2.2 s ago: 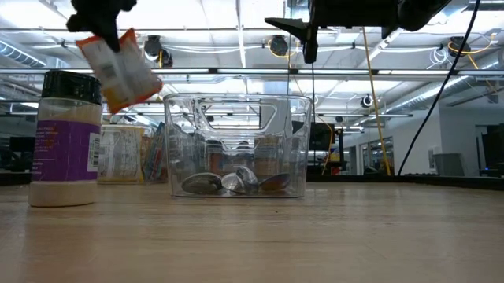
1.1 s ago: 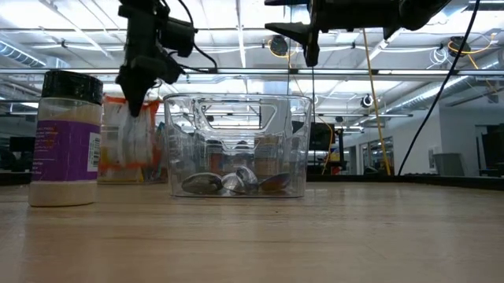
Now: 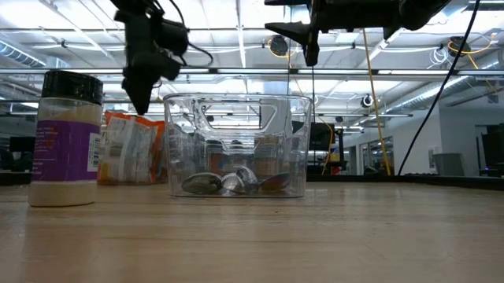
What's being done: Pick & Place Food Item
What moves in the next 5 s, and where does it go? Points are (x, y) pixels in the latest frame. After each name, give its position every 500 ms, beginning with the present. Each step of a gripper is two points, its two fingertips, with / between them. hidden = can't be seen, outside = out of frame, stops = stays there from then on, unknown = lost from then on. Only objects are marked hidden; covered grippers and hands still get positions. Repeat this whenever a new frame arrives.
robot's left gripper: (141, 116)/(144, 112) (156, 23)/(156, 10) outside outside outside outside outside outside outside (89, 7)/outside (104, 37)/(81, 9)
robot's right gripper: (264, 5)/(264, 26) (264, 5)/(264, 26) (264, 5)/(264, 26) (264, 6)/(264, 26) (264, 6)/(264, 26) (264, 5)/(264, 25) (264, 2)/(264, 23) outside/(264, 8) outside/(265, 7) outside/(264, 16) (264, 1)/(264, 21)

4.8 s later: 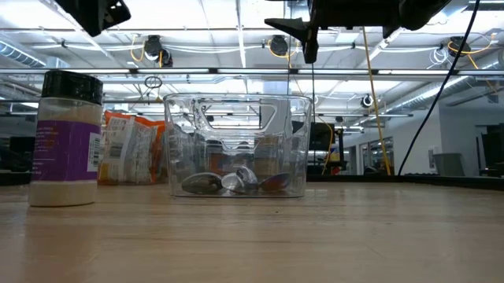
spice bottle with purple label: (67, 139) (67, 139) (67, 139) (67, 139) (67, 139) (67, 139) (72, 139) (47, 125) (80, 70) (134, 40) (172, 50)
robot's left gripper: (97, 35)/(74, 11) (109, 43)/(77, 2) (107, 68)/(60, 21) (110, 73)/(59, 24) (108, 100)/(53, 62) (106, 111)/(55, 79) (98, 107)/(69, 88) (68, 103)/(34, 75) (104, 49)/(82, 18) (138, 20)/outside (173, 39)/(170, 24)
robot's right gripper: (264, 1)/(264, 21) (264, 2)/(264, 23) (264, 6)/(264, 26) (264, 10)/(265, 30) stops

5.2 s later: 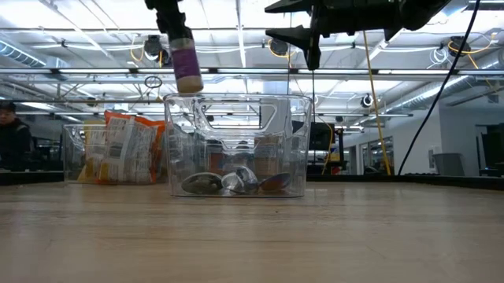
spice bottle with purple label: (185, 61) (220, 77) (221, 105) (226, 127) (230, 143) (230, 155) stops
robot's left gripper: (186, 46)/(183, 34) (217, 62)/(217, 54) (219, 91)/(220, 86) (225, 110)/(229, 105) (226, 130)/(232, 126) (229, 139)/(236, 136) (223, 142)/(234, 138) (223, 119)/(232, 113) (228, 36)/(235, 18) outside outside
robot's right gripper: (264, 13)/(265, 33) (269, 31)/(270, 49) (277, 54)/(279, 70) (282, 65)/(284, 81) (282, 66)/(284, 81) (282, 66)/(284, 81) (282, 66)/(284, 81) (282, 66)/(284, 81) (279, 61)/(282, 77) (267, 27)/(269, 46) (266, 29)/(270, 47)

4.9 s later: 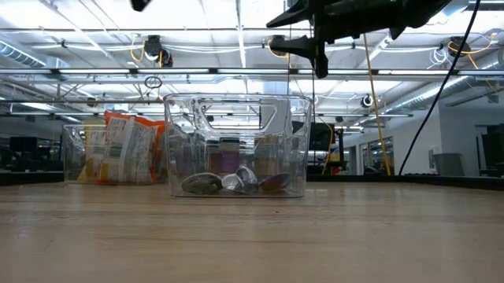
brown spice jar with black cap: hidden hidden hidden hidden hidden hidden hidden (9, 164) (94, 89) (178, 15) (205, 1)
robot's left gripper: outside outside outside outside outside outside outside outside (85, 42)/(74, 7) (168, 26)/(165, 3) (194, 11)/outside
robot's right gripper: (266, 27)/(269, 46) (267, 33)/(271, 50) (267, 34)/(271, 50) (267, 38)/(271, 54) (264, 42)/(269, 58) (264, 40)/(269, 56) (264, 40)/(269, 57) (262, 21)/(264, 38) outside outside outside

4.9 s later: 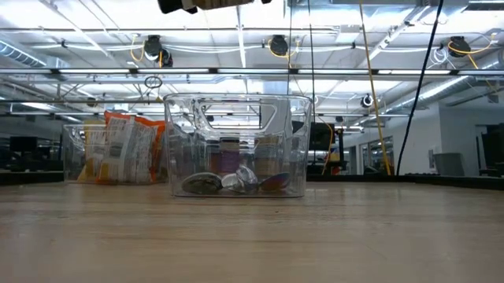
robot's left gripper: (195, 11)/outside (195, 10)/outside (195, 11)/outside (196, 20)/outside outside outside outside outside outside outside outside
robot's right gripper: outside outside/(224, 8) outside/(222, 2) outside/(226, 3) outside outside outside outside outside outside outside

